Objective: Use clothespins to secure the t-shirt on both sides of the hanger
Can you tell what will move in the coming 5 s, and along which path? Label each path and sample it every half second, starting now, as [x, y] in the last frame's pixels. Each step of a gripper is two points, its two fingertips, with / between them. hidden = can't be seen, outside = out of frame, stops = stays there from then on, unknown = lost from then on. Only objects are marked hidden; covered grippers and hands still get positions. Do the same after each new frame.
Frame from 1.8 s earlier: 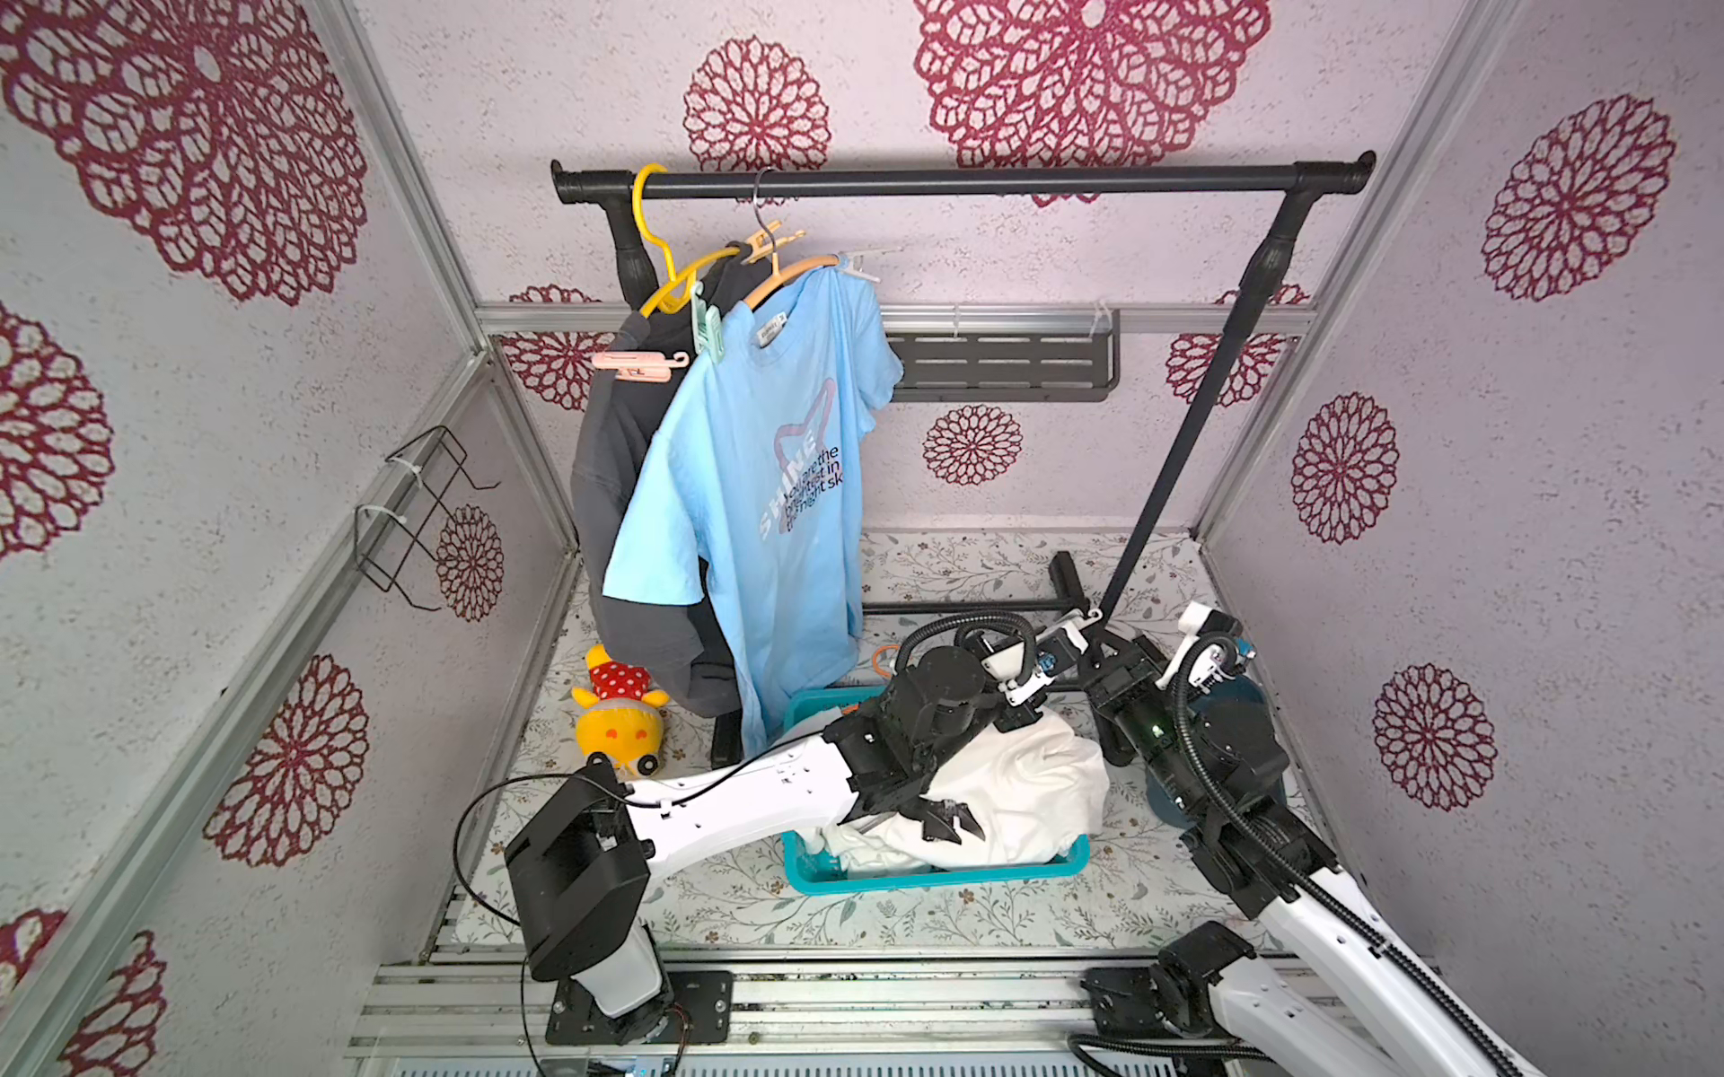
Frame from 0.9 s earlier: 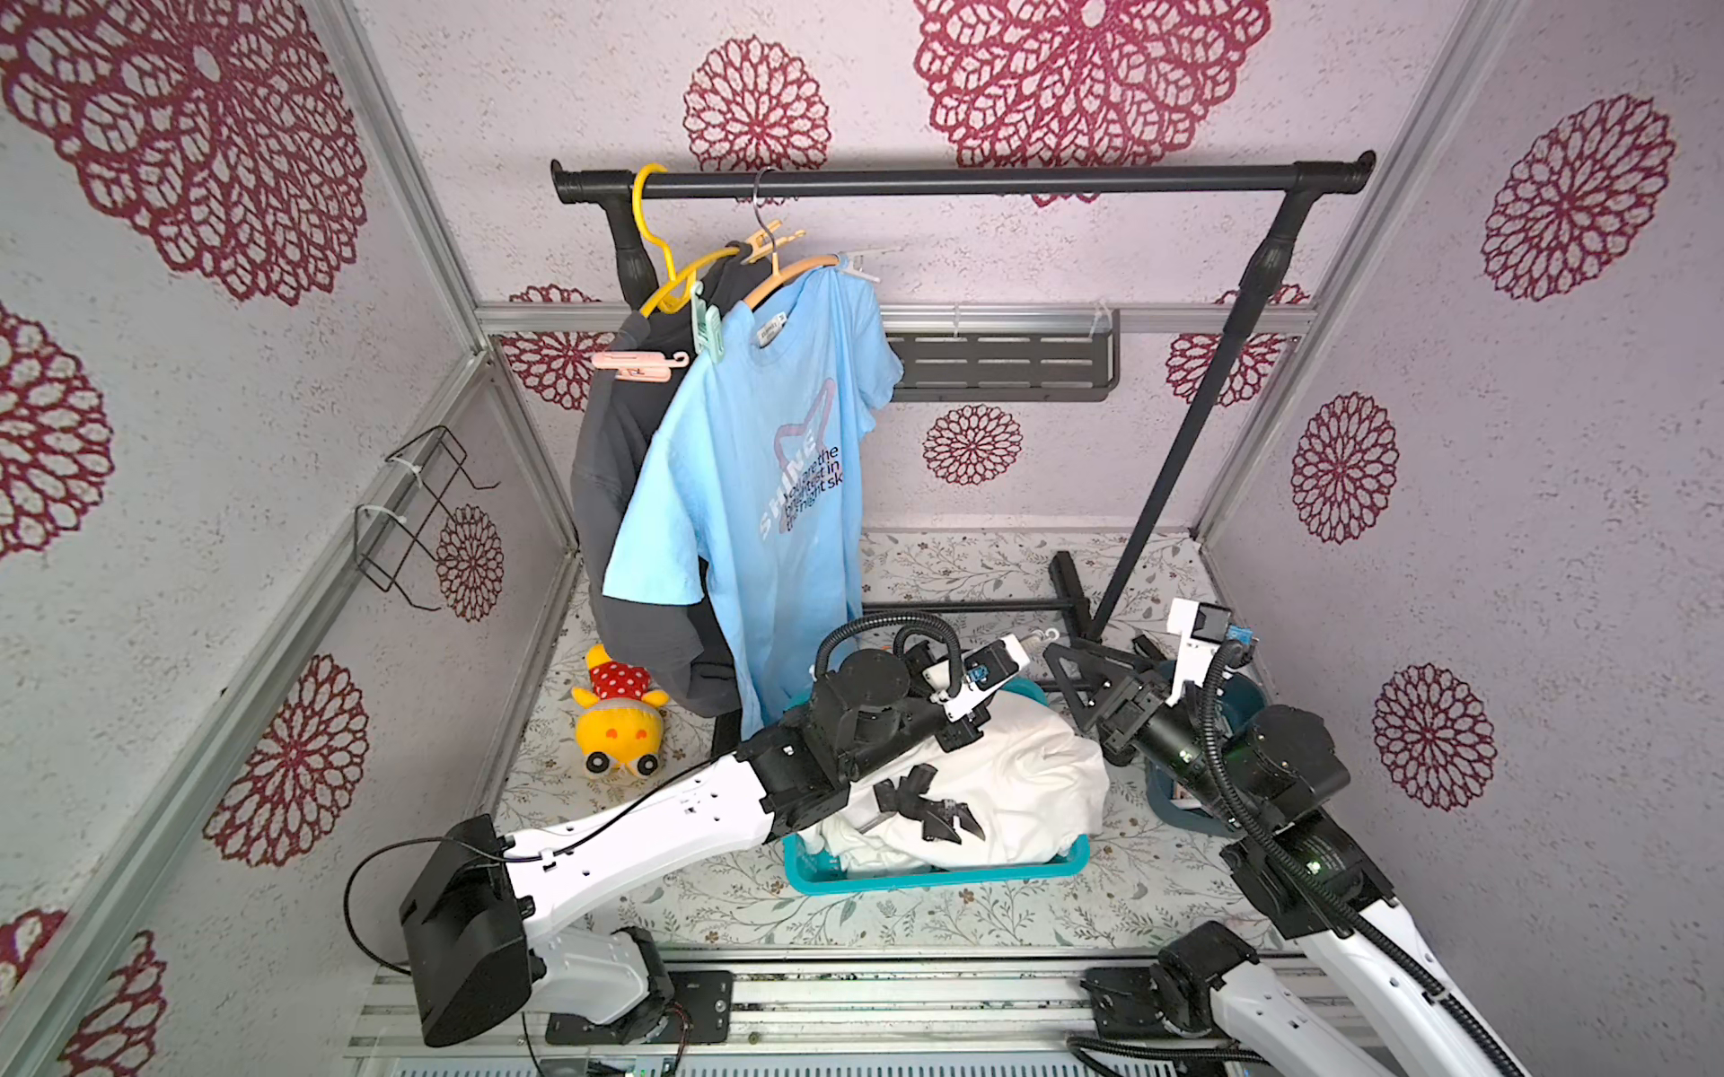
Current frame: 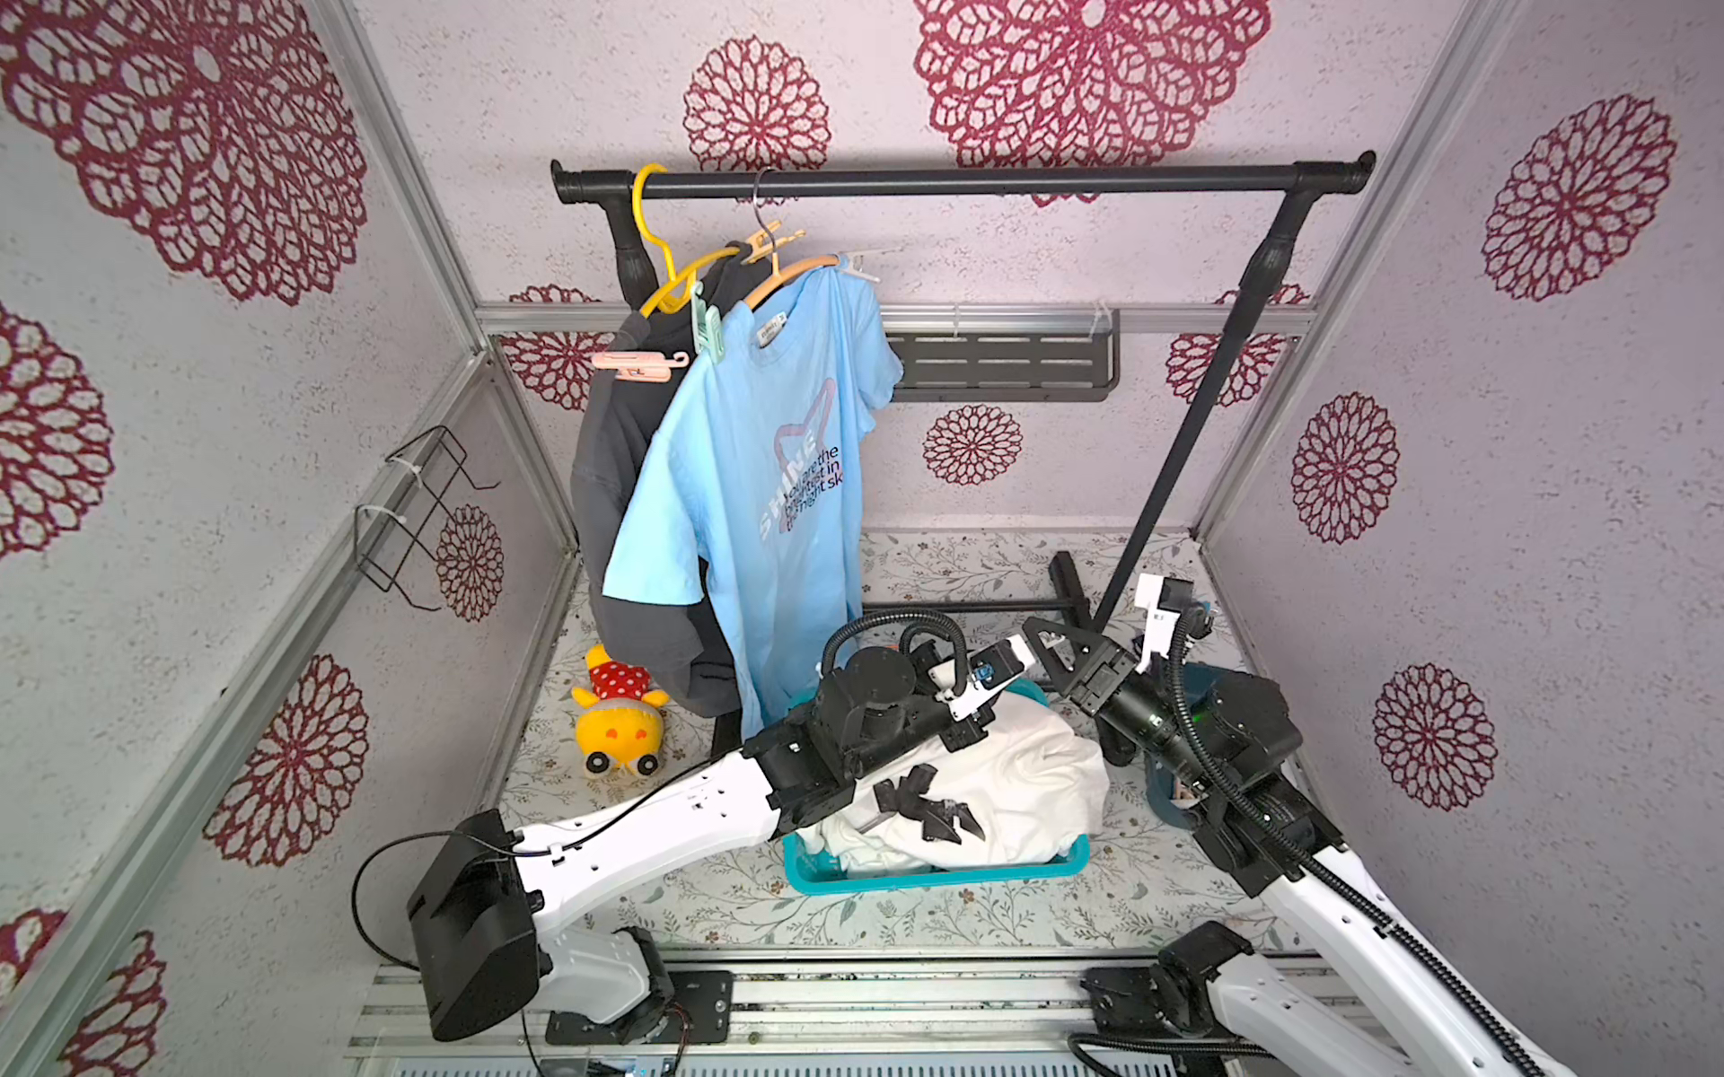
pink clothespin: hidden hidden hidden hidden [983, 681] [983, 681] [983, 681] [983, 679] [983, 679] [978, 662] [1019, 679]
pale grey clothespin: [1043, 641] [1051, 638] [1051, 641] [1041, 652] [1026, 670] [1023, 667] [1019, 664] [1010, 670] [1010, 673] [1013, 670] [983, 643]
robot's left gripper: [1007, 650]/[1014, 662] [1013, 646]/[1020, 658] [1012, 652]/[1018, 663] [988, 644]/[1018, 690] [866, 676]/[910, 719] [743, 722]/[796, 739] [738, 743]/[790, 755] [759, 750]/[793, 757] [775, 756]/[784, 757] [771, 749]/[776, 750] [788, 712]/[792, 715]
robot's right gripper: [1025, 623]/[1034, 627] [1024, 623]/[1034, 627] [1027, 628]/[1035, 631] [1037, 639]/[1045, 644] [1032, 647]/[1040, 650] [1029, 641]/[1037, 643] [1019, 642]/[1028, 642] [1013, 647]/[1021, 647] [1015, 652]/[1023, 651] [1014, 651]/[1022, 649] [996, 607]/[1003, 601]

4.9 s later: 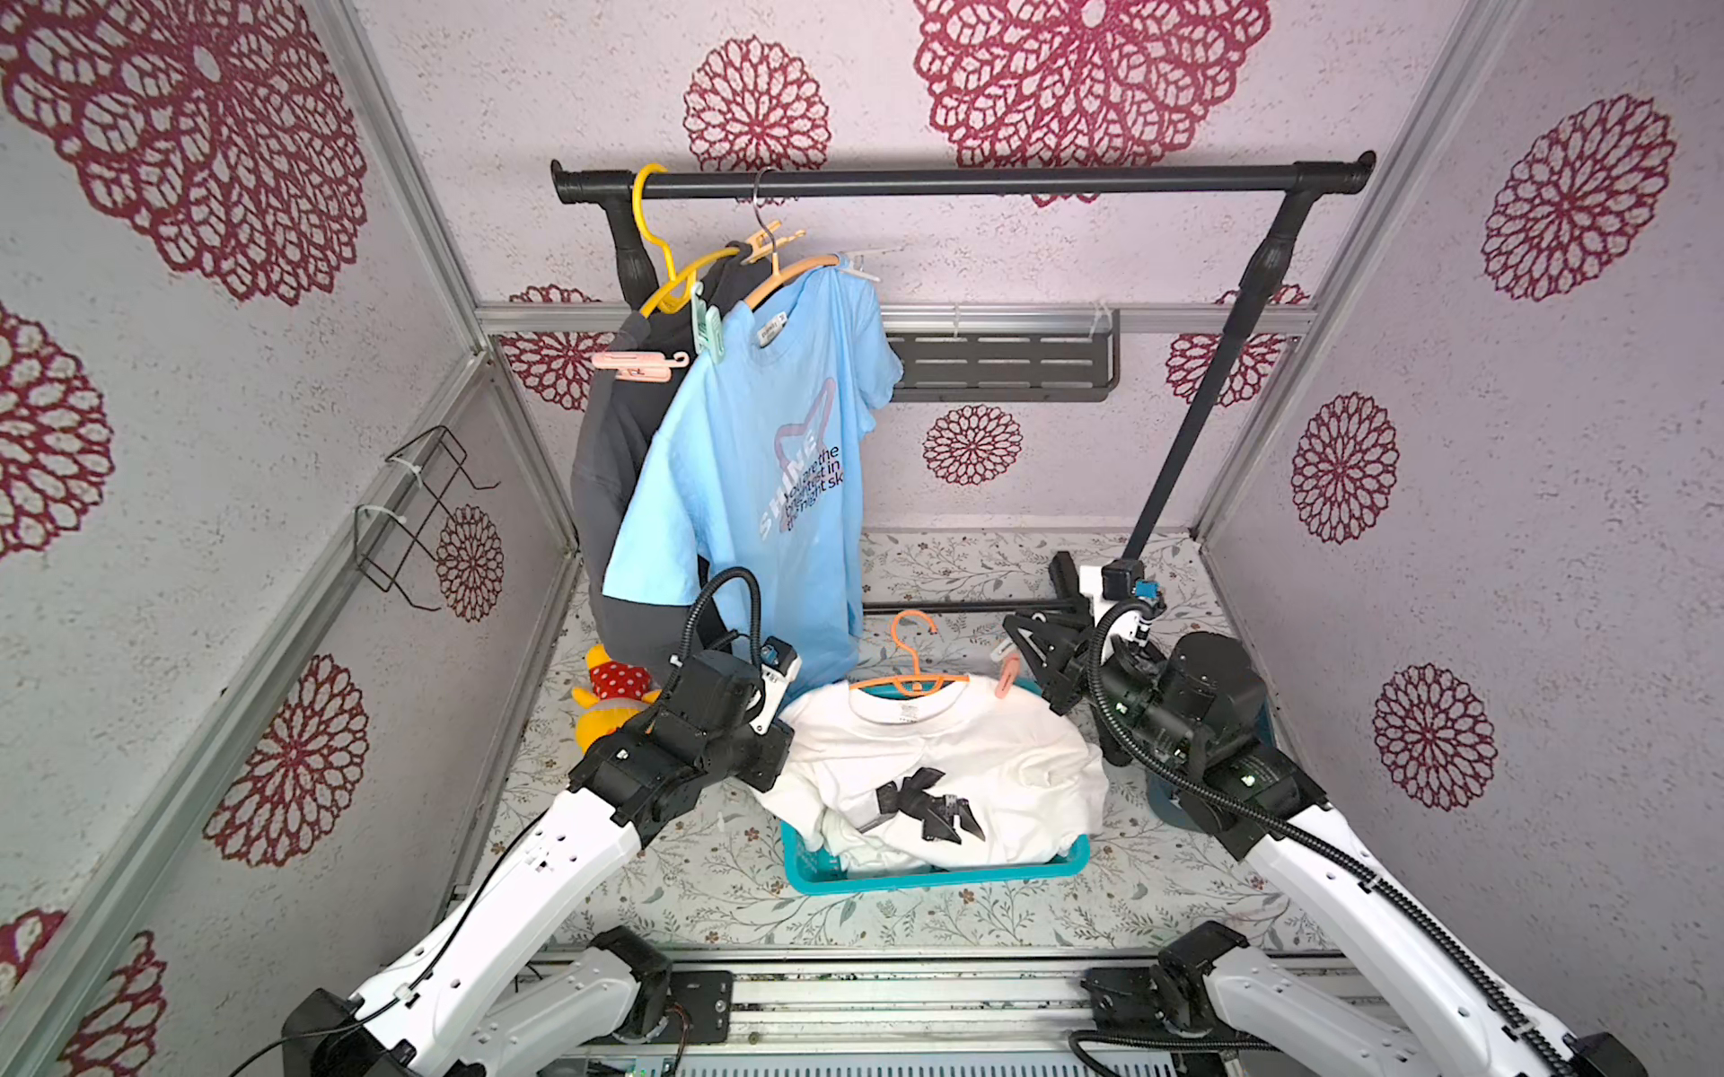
white t-shirt with black print: [945, 775] [948, 763] [948, 755] [948, 752] [948, 751] [948, 751] [947, 749] [942, 741] stops
orange plastic hanger: [913, 670] [937, 658] [955, 660] [963, 660] [968, 658] [972, 656] [970, 646] [956, 622] [943, 600] stops
pink clothespin: [1008, 676] [1050, 689] [1061, 706] [1063, 709] hidden hidden hidden hidden hidden hidden hidden
pale grey clothespin: [1005, 646] [924, 636] [889, 623] [872, 625] [867, 627] [867, 625] [864, 619] [853, 602] [843, 587] stops
robot's left gripper: [780, 729]/[785, 731] [804, 674]/[808, 678] [811, 651]/[814, 656] [811, 644]/[815, 649] [814, 642]/[817, 647] [812, 642]/[816, 647] [814, 635]/[818, 640] [804, 629]/[808, 634] [783, 616]/[787, 620] stops
robot's right gripper: [1005, 621]/[1013, 617] [921, 612]/[927, 603] [880, 595]/[885, 586] [867, 603]/[871, 593] [857, 611]/[860, 601] [856, 611]/[860, 601] [856, 613]/[876, 578] [880, 581]/[929, 529] [977, 639]/[1036, 584] [974, 650]/[1004, 608] [960, 634]/[983, 597]

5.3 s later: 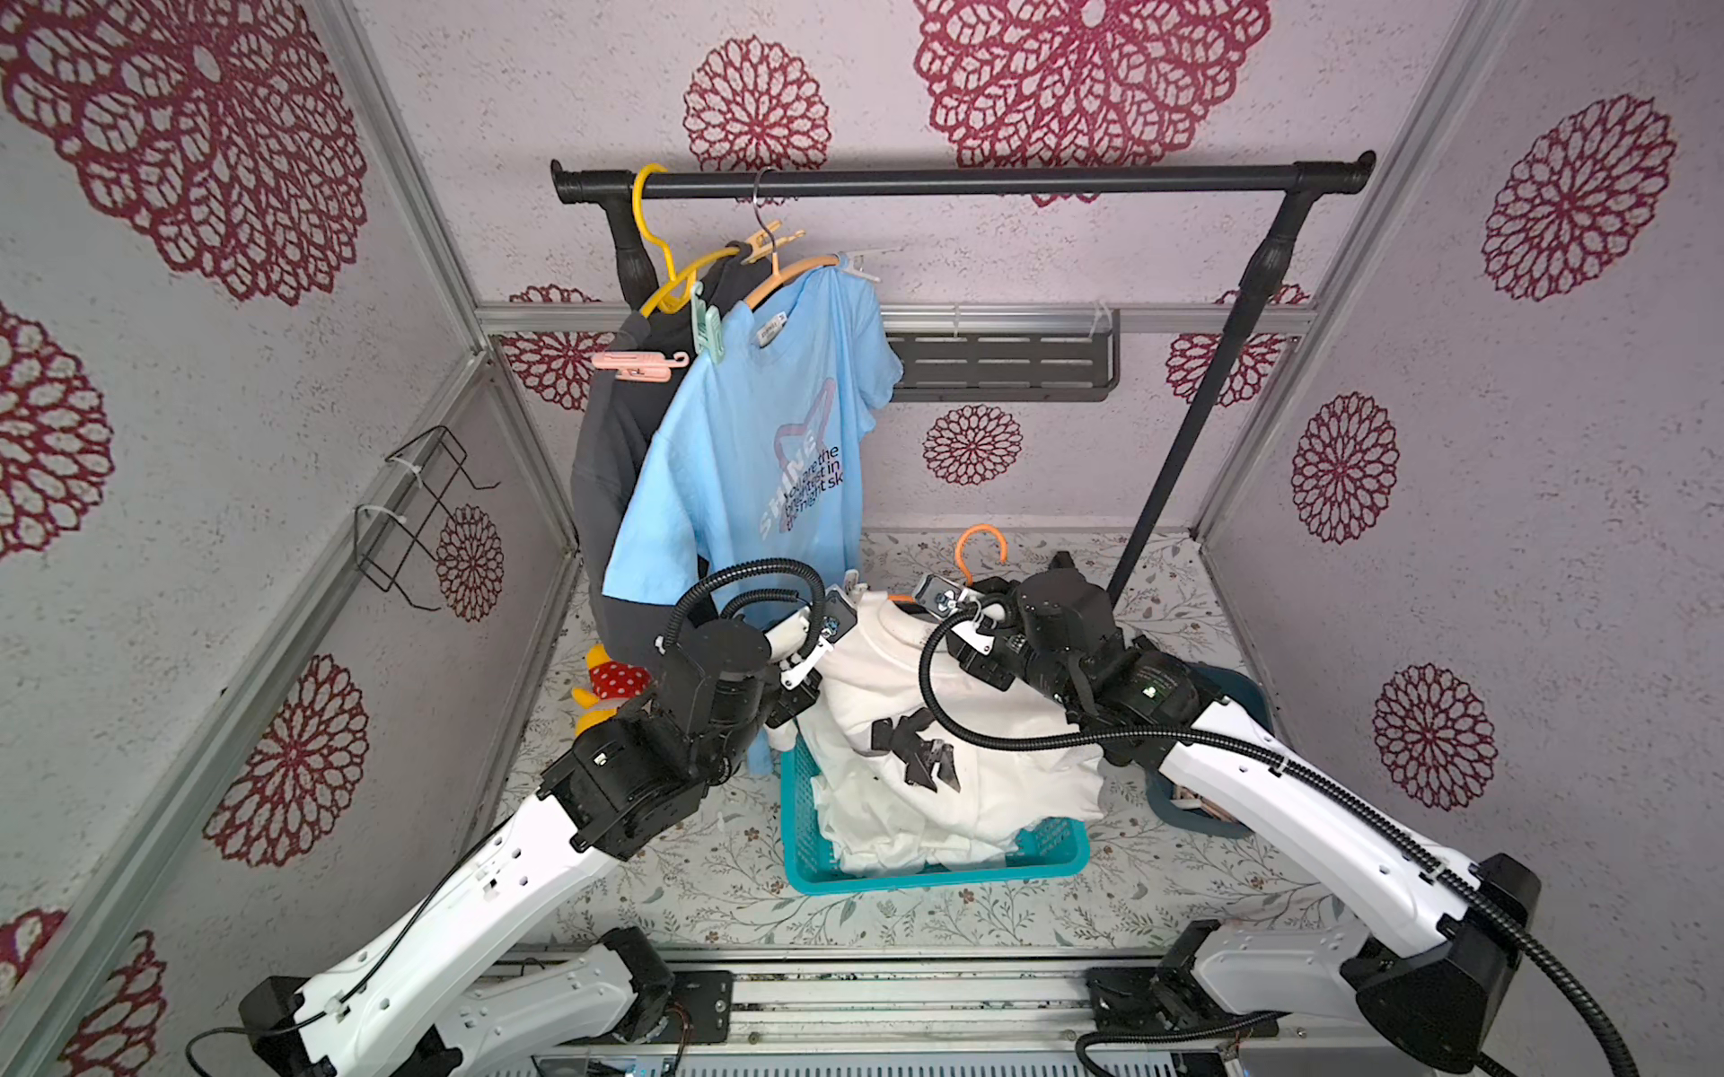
white t-shirt with black print: [940, 735] [938, 738] [937, 740] [935, 743] [935, 750] [935, 757] [934, 756] [929, 734] [928, 678] [935, 626] [928, 607]
orange plastic hanger: [954, 600] [969, 605] [985, 611] [1001, 616] [999, 623] [995, 631] [988, 625] [973, 591] [957, 498] [953, 419] [952, 409]
pink clothespin: hidden hidden hidden [1121, 627] [1115, 623] [1109, 618] [1089, 611] [1072, 568] [1088, 450] [1094, 354] [1078, 348]
pale grey clothespin: [854, 587] [871, 599] [890, 611] [909, 624] [907, 649] [903, 674] [900, 675] [884, 652] [847, 598] [828, 544] [849, 527]
robot's left gripper: [796, 618]/[800, 622] [791, 616]/[796, 620] [781, 624]/[825, 671] [801, 654]/[852, 724] [852, 673]/[878, 708] [872, 698]/[880, 708] [867, 685]/[876, 695] [865, 673]/[874, 683] [821, 602]/[832, 613] [820, 540]/[832, 550] [830, 527]/[843, 536]
robot's right gripper: [945, 624]/[967, 588] [943, 625]/[954, 604] [967, 617]/[978, 598] [995, 624]/[1006, 605] [987, 635]/[997, 616] [982, 634]/[994, 610] [983, 655]/[1027, 577] [1041, 674]/[1118, 589] [1054, 703]/[1126, 648] [966, 723]/[1024, 678] [915, 708]/[952, 677]

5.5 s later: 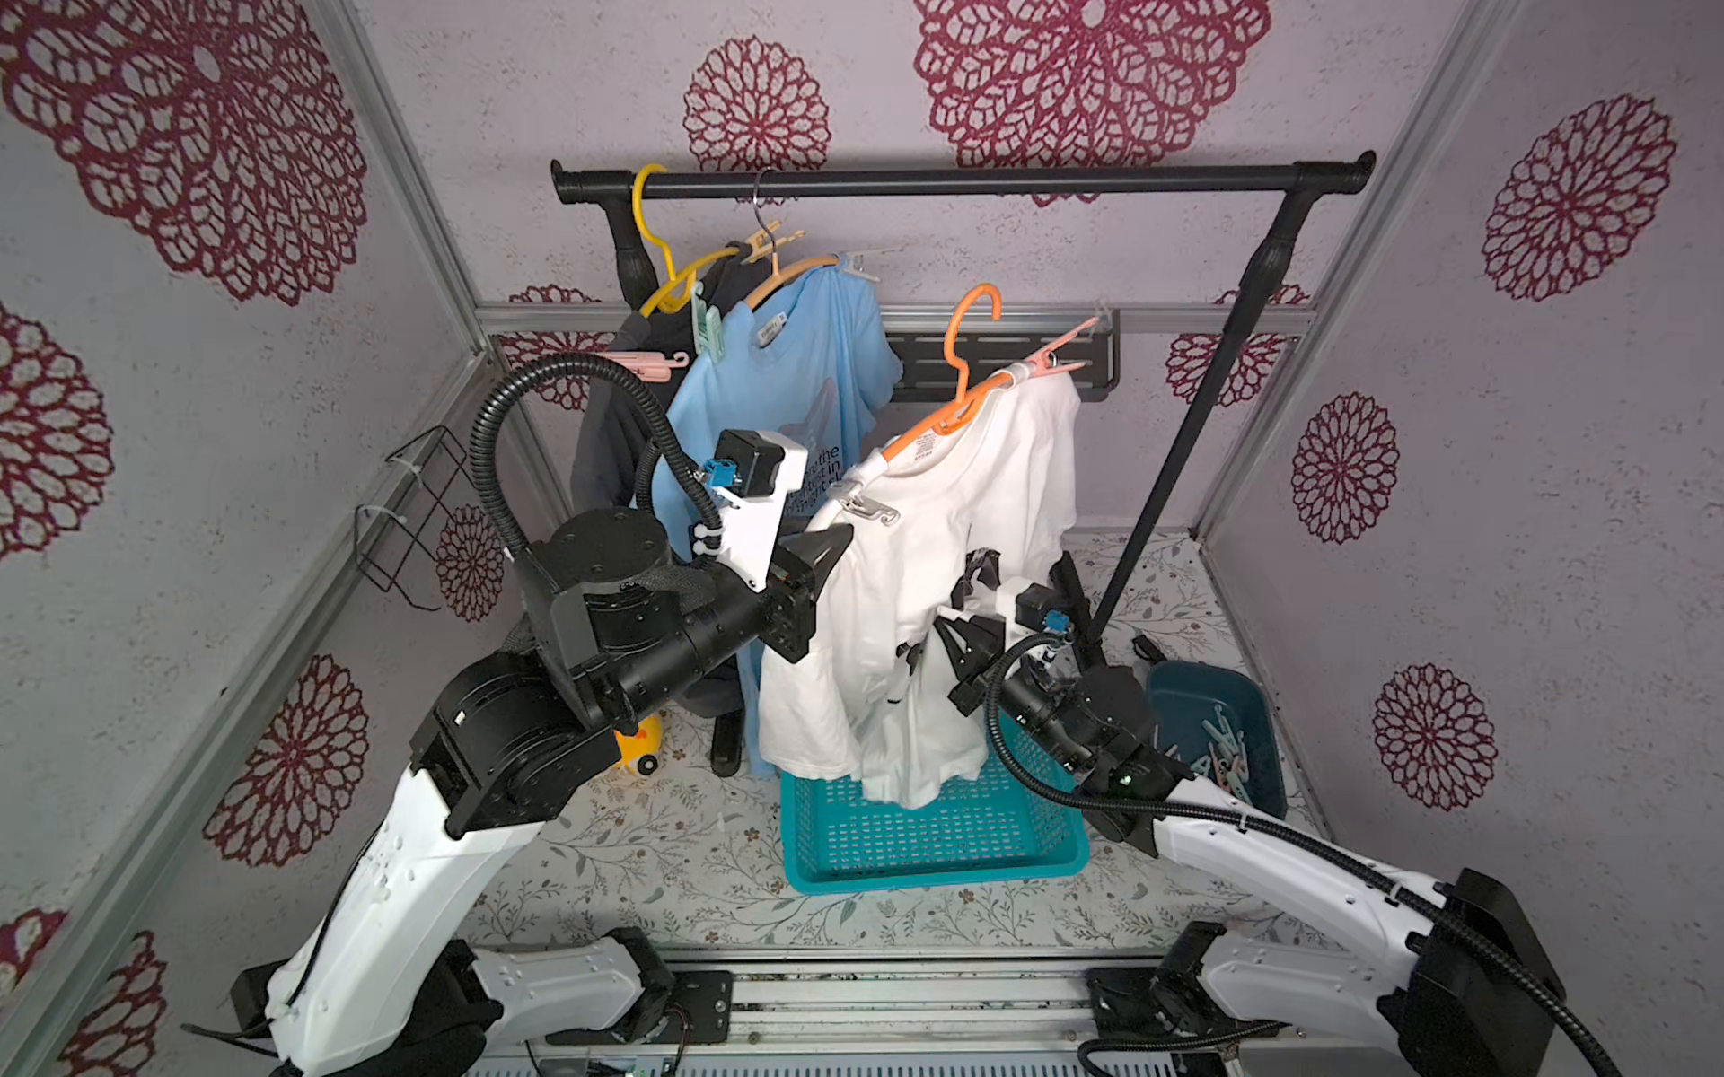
white t-shirt with black print: [921, 587] [918, 534] [919, 490] [911, 463] [908, 451] [908, 463] [905, 470] [902, 471] [900, 471] [891, 471] [886, 474]
orange plastic hanger: [951, 398] [953, 342] [954, 286] [943, 261] [932, 255] [920, 269] stops
pink clothespin: [1061, 342] [1047, 288] [1037, 234] [1014, 211] [993, 210] [974, 219] [972, 219] [979, 218] [980, 220] [989, 229] [992, 230]
pale grey clothespin: [870, 509] [886, 450] [902, 394] [899, 367] [892, 359] [878, 368] [862, 361] [863, 358] [859, 356] [848, 347] [848, 348]
robot's left gripper: [837, 524]/[850, 532] [859, 459]/[873, 466] [856, 416]/[870, 421] [852, 387]/[867, 392] [854, 389]/[868, 393] [836, 398]/[869, 408] [792, 427]/[886, 460] [783, 542]/[866, 564] [835, 552]/[840, 553] [827, 540]/[829, 540] [805, 561]/[831, 567]
robot's right gripper: [931, 610]/[933, 609] [962, 513]/[964, 513] [968, 457]/[969, 457] [965, 421]/[966, 420] [946, 450]/[948, 449] [925, 524]/[950, 512] [950, 563]/[1010, 535] [969, 612]/[1028, 582] [996, 644]/[1051, 618] [1006, 640]/[1063, 616] [1012, 643]/[1075, 621]

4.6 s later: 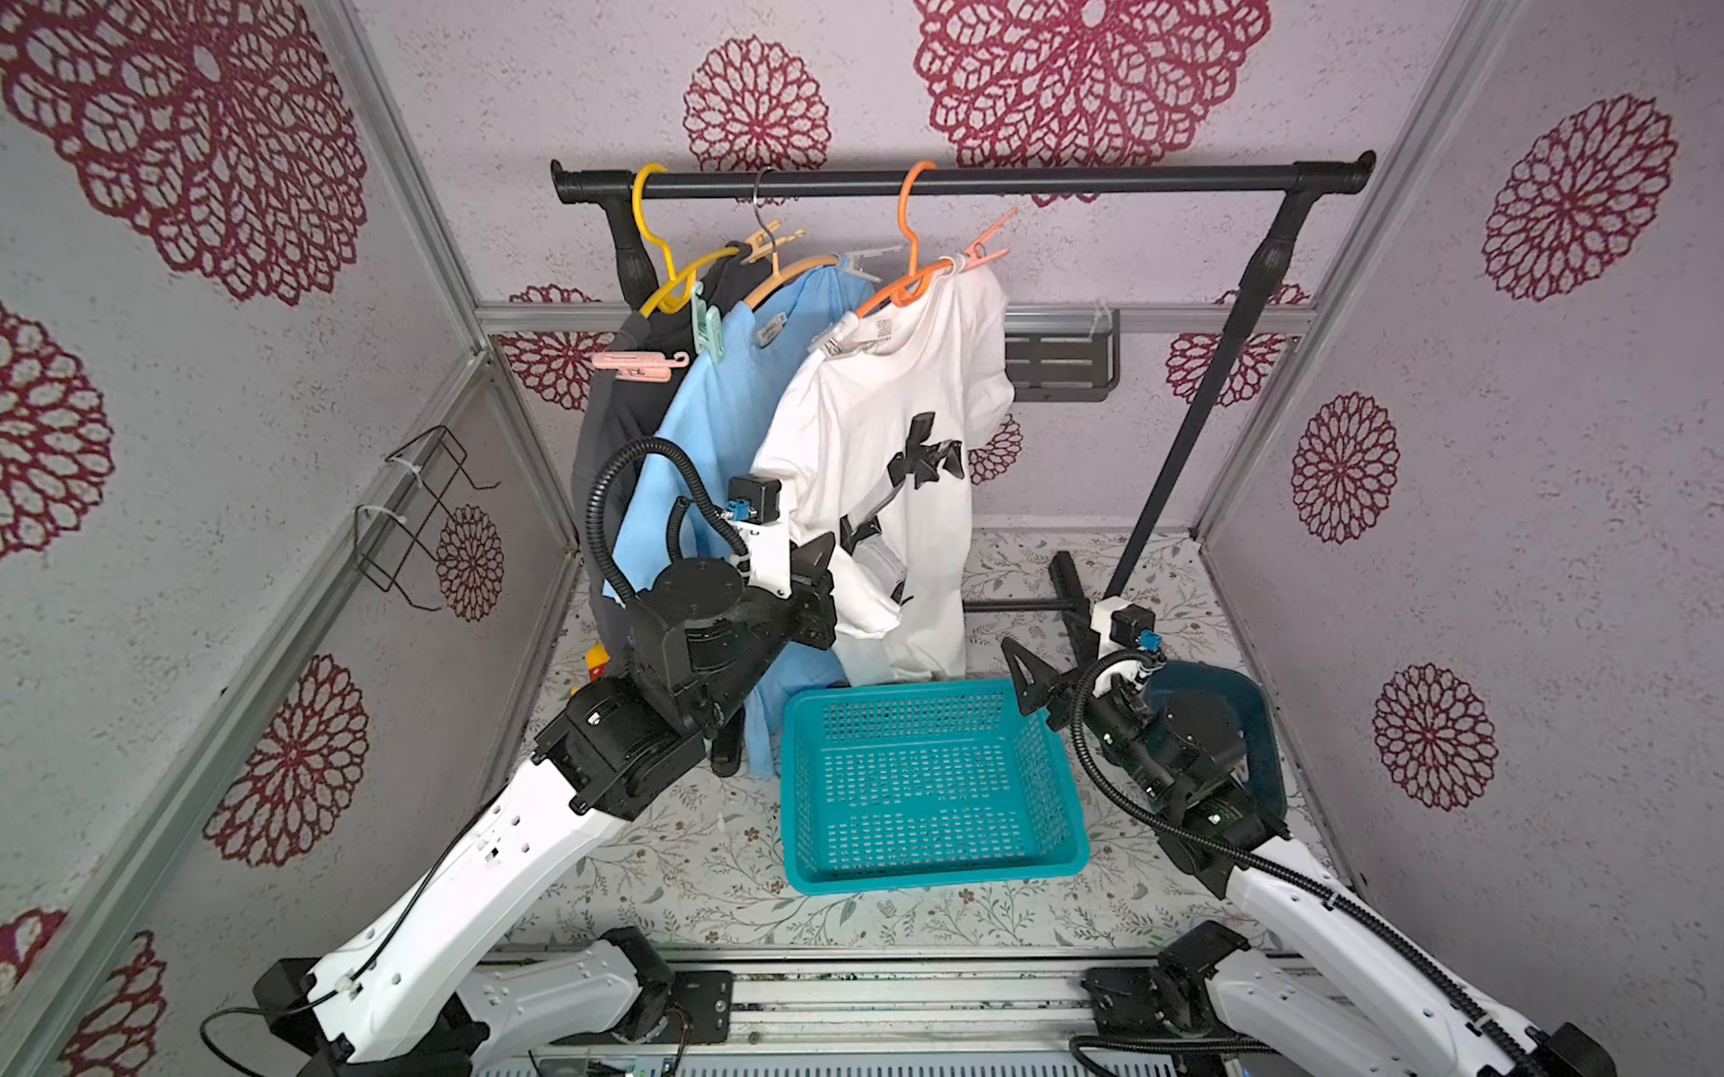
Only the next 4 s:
robot's left gripper: [828, 539]/[831, 539] [791, 563]/[837, 574] [645, 627]/[740, 632] [574, 746]/[656, 713] [507, 769]/[567, 710] [558, 725]/[625, 691] [580, 692]/[648, 670] [580, 679]/[645, 658] [579, 674]/[645, 652]
robot's right gripper: [1006, 641]/[1063, 617] [1016, 645]/[1082, 624] [1109, 660]/[1193, 658] [1140, 688]/[1224, 706] [1207, 694]/[1282, 735] [1174, 706]/[1246, 738] [1153, 694]/[1224, 718] [1134, 692]/[1204, 710] [1133, 679]/[1203, 697]

